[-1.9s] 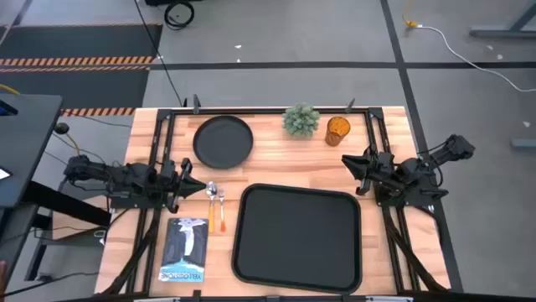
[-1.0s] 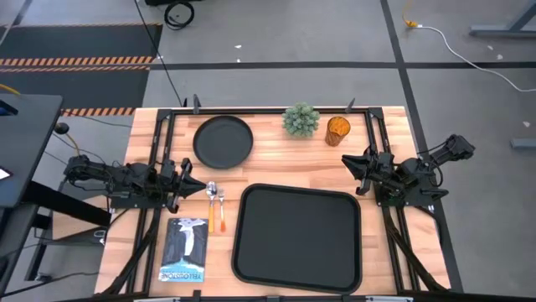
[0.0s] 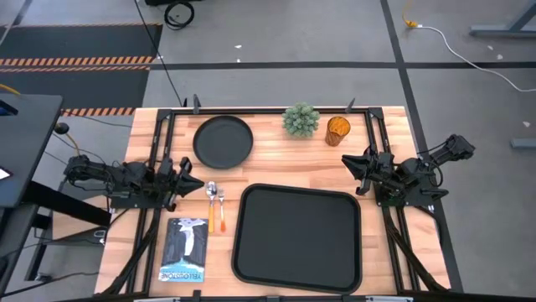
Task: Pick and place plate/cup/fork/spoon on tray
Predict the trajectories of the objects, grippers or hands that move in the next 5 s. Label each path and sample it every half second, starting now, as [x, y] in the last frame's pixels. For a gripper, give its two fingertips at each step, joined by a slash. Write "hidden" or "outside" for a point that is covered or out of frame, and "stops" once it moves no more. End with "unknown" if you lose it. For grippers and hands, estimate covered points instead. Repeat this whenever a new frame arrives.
robot's left gripper: [204, 183]/[203, 184] [205, 176]/[204, 177] [203, 171]/[203, 172] [192, 170]/[192, 172] [191, 156]/[191, 157] [197, 147]/[197, 148] stops
robot's right gripper: [342, 159]/[342, 156] [342, 159]/[342, 156] [343, 157]/[344, 155] [347, 147]/[348, 145] [350, 135]/[352, 133] [339, 138]/[341, 137] [320, 177]/[321, 175] [336, 195]/[339, 184] [340, 197]/[341, 187] [342, 196]/[340, 188] [338, 191]/[336, 185]

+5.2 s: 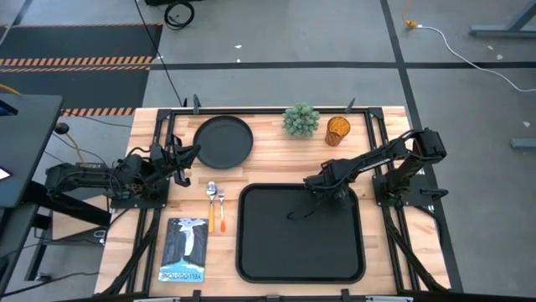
robot's left gripper: [200, 145]/[200, 146] [200, 145]/[200, 146] [200, 145]/[200, 146] [200, 145]/[200, 146] [200, 145]/[200, 146] [201, 146]/[202, 147] [210, 156]/[210, 157] [223, 187]/[223, 188] [235, 202]/[235, 207] [243, 193]/[244, 200] [243, 185]/[244, 192]
robot's right gripper: [338, 190]/[335, 184] [336, 188]/[333, 182] [335, 192]/[335, 186] [334, 195]/[336, 189] [333, 191]/[336, 185] [333, 190]/[336, 185] [328, 189]/[332, 180] [335, 182]/[339, 173] [317, 189]/[322, 180] stops

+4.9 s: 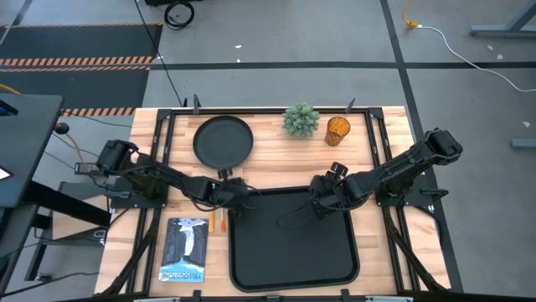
amber cup: [338, 131] [338, 131] [338, 131] [338, 131] [338, 131] [338, 131] [338, 131] [338, 131] [337, 131] [338, 130] [327, 152]
robot's left gripper: [243, 187]/[244, 194] [244, 187]/[246, 194] [246, 189]/[248, 195] [249, 183]/[250, 190] [241, 165]/[243, 172] [232, 158]/[234, 165] [228, 161]/[229, 167] stops
robot's right gripper: [317, 191]/[321, 181] [318, 187]/[323, 176] [318, 182]/[323, 171] [322, 161]/[327, 152] [330, 144]/[334, 136] [332, 137]/[336, 130] [332, 140]/[334, 134] [331, 137]/[332, 134] [331, 136]/[331, 135] [333, 137]/[333, 137] [325, 157]/[325, 157]

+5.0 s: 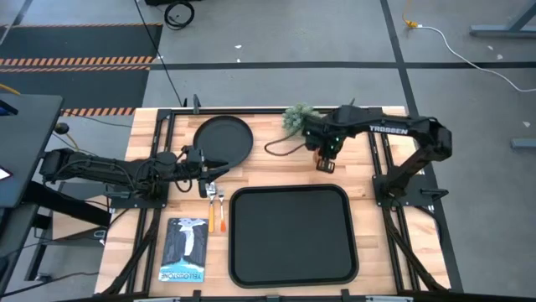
amber cup: [327, 152] hidden hidden hidden hidden hidden [338, 195] stops
robot's left gripper: [228, 162]/[229, 169] [228, 162]/[229, 169] [228, 162]/[229, 169] [228, 162]/[229, 169] [230, 162]/[231, 167] [220, 147]/[223, 151] [208, 137]/[213, 139] [203, 126]/[208, 129] [201, 123]/[205, 125] stops
robot's right gripper: [325, 157]/[325, 157] [327, 192]/[327, 192] [332, 206]/[332, 206] [334, 206]/[335, 205] [336, 208]/[339, 202] [332, 191]/[335, 183] [328, 179]/[330, 171] [323, 177]/[326, 168] stops

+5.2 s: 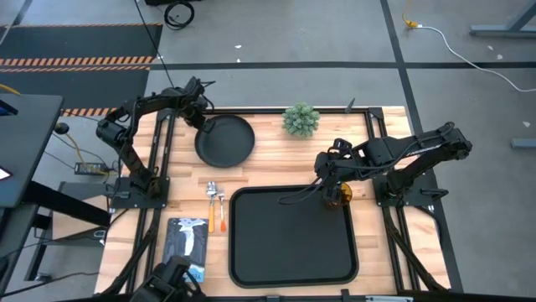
black round plate: [224, 141] [230, 145] [235, 147] [236, 149] [240, 150] [241, 149] [242, 149] [244, 149] [245, 150] [247, 153] [255, 170]
robot's left gripper: [203, 127]/[203, 127] [209, 128]/[209, 128] [216, 127]/[216, 127] [219, 128]/[219, 128] [222, 130]/[223, 130] [221, 125]/[225, 129] [222, 131]/[225, 134] [224, 133]/[225, 133] [228, 131]/[228, 132] [230, 131]/[230, 131] [240, 146]/[240, 146]

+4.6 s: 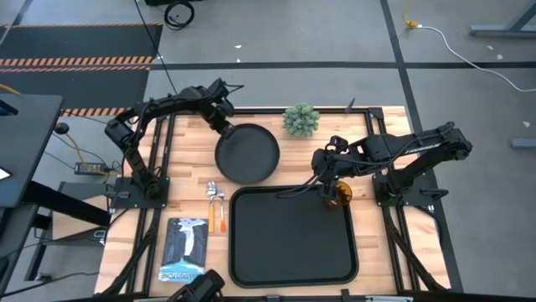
black round plate: [247, 154] [258, 174] [271, 198] [284, 219] [292, 230] [293, 233] [292, 234] [292, 235] [292, 235] [292, 235] [302, 237]
robot's left gripper: [230, 134]/[230, 134] [242, 149]/[243, 149] [260, 169]/[260, 169] [269, 190]/[269, 190] [276, 201]/[276, 201] [277, 202]/[278, 203] [277, 201]/[278, 204] [276, 198]/[276, 203] [258, 212]/[257, 217] [256, 220]/[256, 223] [271, 227]/[270, 229]

